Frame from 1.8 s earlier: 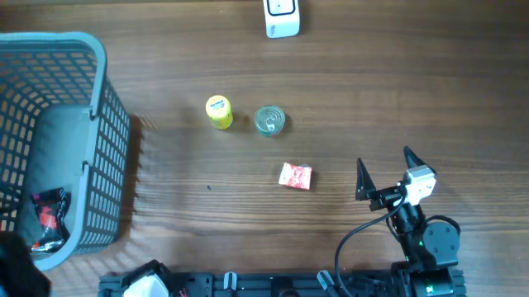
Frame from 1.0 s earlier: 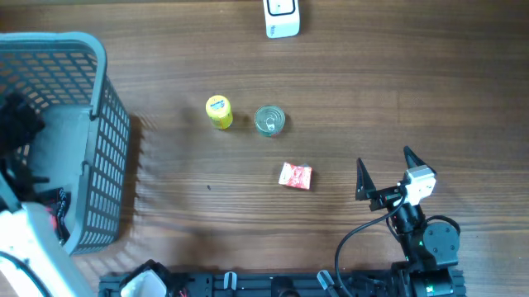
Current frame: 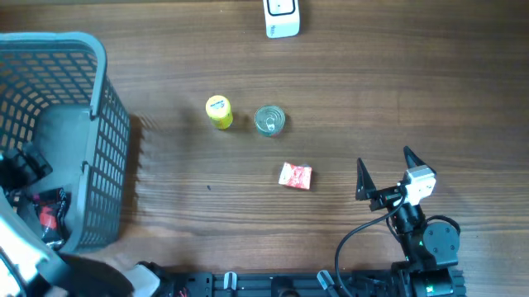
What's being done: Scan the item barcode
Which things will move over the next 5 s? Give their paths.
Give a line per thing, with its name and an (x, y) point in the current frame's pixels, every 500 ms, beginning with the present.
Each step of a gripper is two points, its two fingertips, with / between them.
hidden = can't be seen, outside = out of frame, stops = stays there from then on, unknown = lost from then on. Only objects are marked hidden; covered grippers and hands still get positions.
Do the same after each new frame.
black and red packet: (50, 219) (50, 219) (50, 219) (52, 219) (52, 219) (52, 219) (52, 219) (51, 207) (52, 196) (54, 197) (55, 205)
robot's left gripper: outside/(43, 165) outside/(44, 182) (23, 218)/(67, 196) (40, 225)/(83, 208) (29, 225)/(75, 213) (34, 226)/(68, 218) (39, 224)/(62, 218) (42, 216)/(58, 212) (44, 171)/(61, 169) (46, 174)/(87, 165) (36, 198)/(77, 182)

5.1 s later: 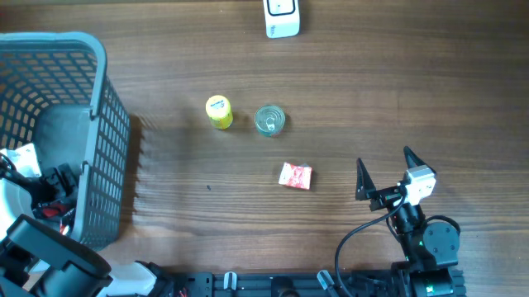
robot's left gripper: (35, 198)/(75, 181) (37, 196)/(68, 167) (37, 189)/(64, 154) (34, 191)/(58, 153) (57, 227)/(76, 187) (48, 246)/(59, 203) (49, 237)/(63, 198) (46, 224)/(56, 199) (51, 213)/(53, 208) stops

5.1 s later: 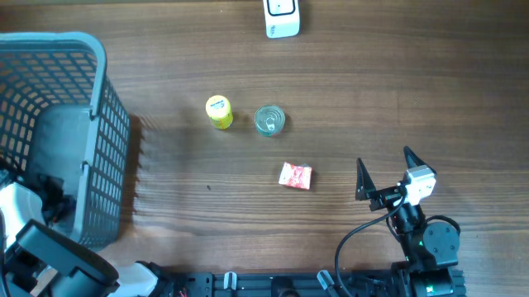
black and red packet: (55, 209) (57, 188) (63, 175) (71, 147) (76, 129) (77, 114) (70, 95) (55, 82) (45, 80) (80, 74) (122, 78)
robot's left gripper: (50, 205)/(52, 200) (50, 178)/(50, 178) (59, 167)/(59, 167) (90, 140)/(91, 140) (99, 131)/(99, 131) (99, 120)/(99, 120) (83, 100)/(84, 100) (62, 89)/(62, 89) (48, 90)/(48, 90) (85, 87)/(85, 87) (127, 94)/(127, 94)

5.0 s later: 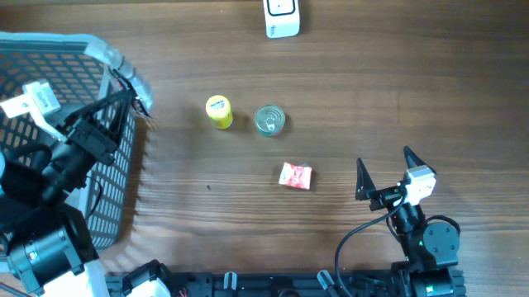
black and red packet: (122, 78) (170, 120) (217, 162) (245, 188) (254, 196) stops
robot's left gripper: (127, 94)/(127, 94) (146, 106)/(146, 106) (174, 112)/(174, 112) (172, 96)/(172, 96) (207, 84)/(207, 84) (249, 129)/(257, 127) (225, 152)/(263, 134) (218, 170)/(255, 147) (164, 102)/(214, 85) (56, 50)/(109, 19) (44, 45)/(110, 28)

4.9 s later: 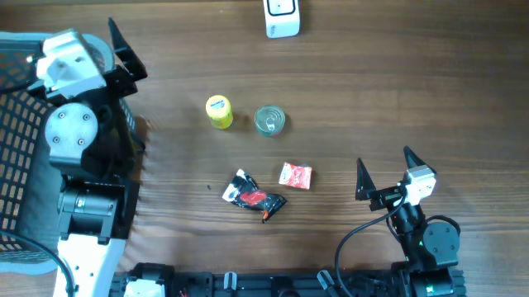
robot's left gripper: (42, 44)/(107, 25) (27, 67)/(101, 53) (20, 65)/(92, 47) (110, 48)/(165, 37) (200, 162)/(239, 139) (226, 198)/(245, 159) (238, 216)/(257, 179) (247, 212)/(264, 176) (250, 217)/(266, 182) (249, 220)/(263, 185) (249, 210)/(258, 189)

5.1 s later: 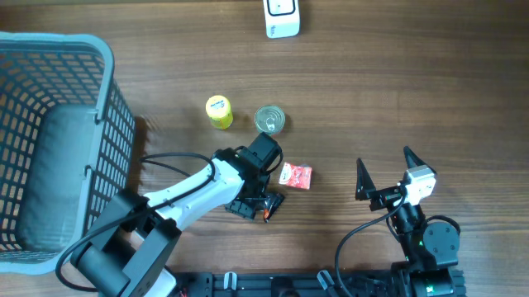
black and red packet: (255, 196) (255, 196) (256, 194) (261, 188) (266, 177) (268, 175) (269, 176) (271, 177) stops
robot's left gripper: (248, 211)/(259, 188) (254, 205)/(258, 197) (257, 204)/(260, 198) (262, 198)/(265, 191) (272, 172)/(274, 169) (244, 191)/(276, 170) (231, 180)/(267, 171) (235, 184)/(270, 172) (235, 183)/(272, 177) (237, 172)/(274, 175) (243, 179)/(280, 186)

